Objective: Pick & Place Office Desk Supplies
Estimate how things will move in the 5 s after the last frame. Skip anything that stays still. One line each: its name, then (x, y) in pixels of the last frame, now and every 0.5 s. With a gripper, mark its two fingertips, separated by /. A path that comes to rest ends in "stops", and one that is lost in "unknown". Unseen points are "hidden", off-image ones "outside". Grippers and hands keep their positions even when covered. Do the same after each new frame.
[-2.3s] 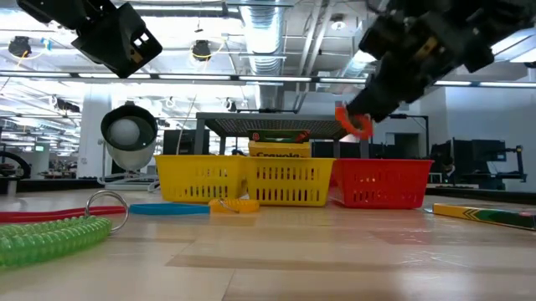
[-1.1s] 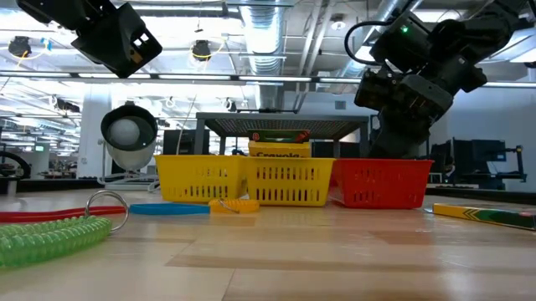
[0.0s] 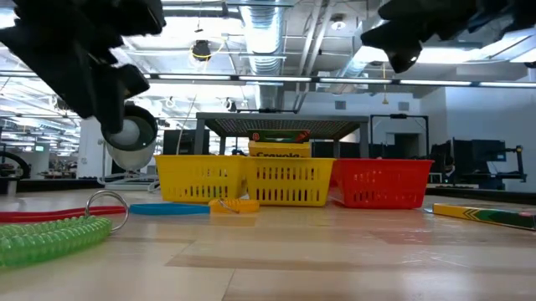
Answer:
red cord lanyard: (57, 214) (57, 214) (57, 214) (57, 214) (57, 214) (57, 214) (57, 214) (58, 211) (67, 190) (102, 136) (151, 75)
robot's left gripper: (117, 132)/(92, 118) (110, 194)/(88, 191) (110, 206)/(88, 206) (113, 205)/(93, 206) (114, 205)/(97, 206) (112, 205)/(100, 206) (111, 211)/(100, 213) (109, 213)/(109, 213) (117, 160)/(117, 160) (136, 70)/(136, 70) outside
robot's right gripper: (377, 16)/(361, 39) outside/(380, 21) stops

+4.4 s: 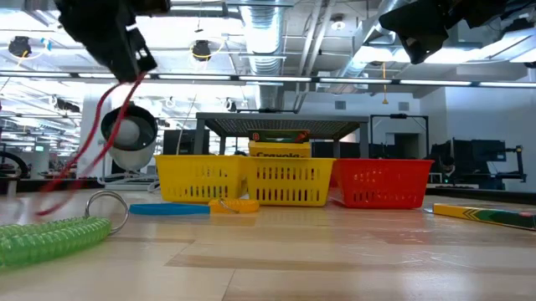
red cord lanyard: (92, 149) (141, 87) (178, 38) (188, 78) (201, 115) (210, 144) (206, 162) hidden hidden hidden hidden
robot's left gripper: (133, 84)/(133, 84) (170, 5)/(170, 5) outside (195, 28)/(195, 28) (206, 64)/(206, 64) (217, 117)/(217, 117) (211, 148)/(211, 148) (204, 158)/(204, 158) (212, 151)/(211, 147) (218, 103)/(215, 91) (189, 25)/(170, 1)
robot's right gripper: outside/(382, 21) outside/(381, 20) outside/(381, 22) outside/(381, 22) outside/(377, 24) outside/(374, 26) outside/(375, 27) outside/(375, 27) outside/(375, 27) (396, 4)/(376, 31) outside

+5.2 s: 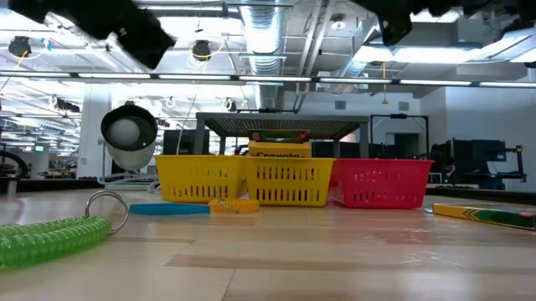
robot's left gripper: (175, 41)/(152, 20) (55, 131)/outside outside outside outside outside outside outside outside outside outside
robot's right gripper: outside outside outside/(306, 2) outside outside stops

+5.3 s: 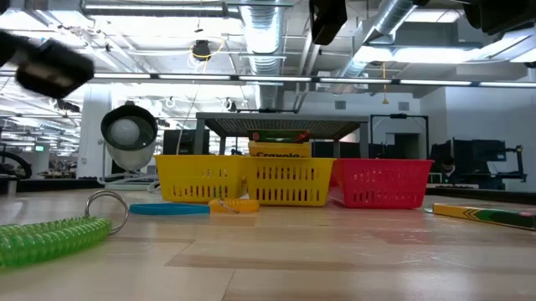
red cord lanyard: hidden (10, 17) hidden (49, 23) (126, 35) (188, 45) (195, 37) (192, 43) (208, 46) (204, 50) (209, 71)
robot's left gripper: outside (18, 21)/(18, 21) outside outside (158, 2)/(158, 2) outside outside outside outside outside outside
robot's right gripper: outside outside outside outside outside outside/(231, 26) (212, 12)/(217, 33) (205, 29)/(211, 47) (175, 12)/(176, 19) (173, 20)/(173, 20) (177, 34)/(177, 34)

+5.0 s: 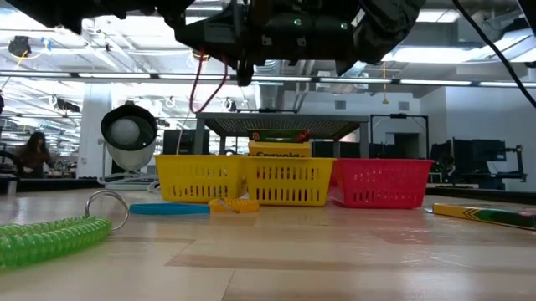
red cord lanyard: (209, 71) (215, 100) (222, 127) (223, 133) (221, 148) (214, 162) hidden hidden hidden hidden hidden
robot's left gripper: outside (194, 3)/outside (188, 8)/outside outside outside outside outside outside outside outside outside
robot's right gripper: (177, 34)/(177, 34) (194, 81)/(194, 81) (202, 102)/(202, 102) (201, 103)/(201, 103) (203, 117)/(203, 117) (184, 147)/(184, 147) (192, 155)/(192, 155) (191, 153)/(196, 156) (197, 140)/(205, 145) (208, 71)/(210, 81) outside

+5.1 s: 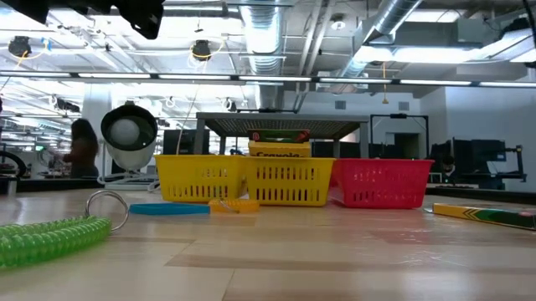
robot's left gripper: outside outside (197, 5)/outside (208, 67)/(185, 48) (179, 131)/(146, 118) (161, 195)/(129, 193) (154, 200)/(123, 202) (152, 201)/(124, 202) (143, 210)/(118, 212) (144, 216)/(122, 218) (142, 216)/(134, 217)
robot's right gripper: outside outside outside outside/(376, 20) outside/(375, 16) outside/(384, 9) outside/(387, 8) outside/(387, 8) outside/(387, 9) outside/(388, 12) outside/(389, 14)

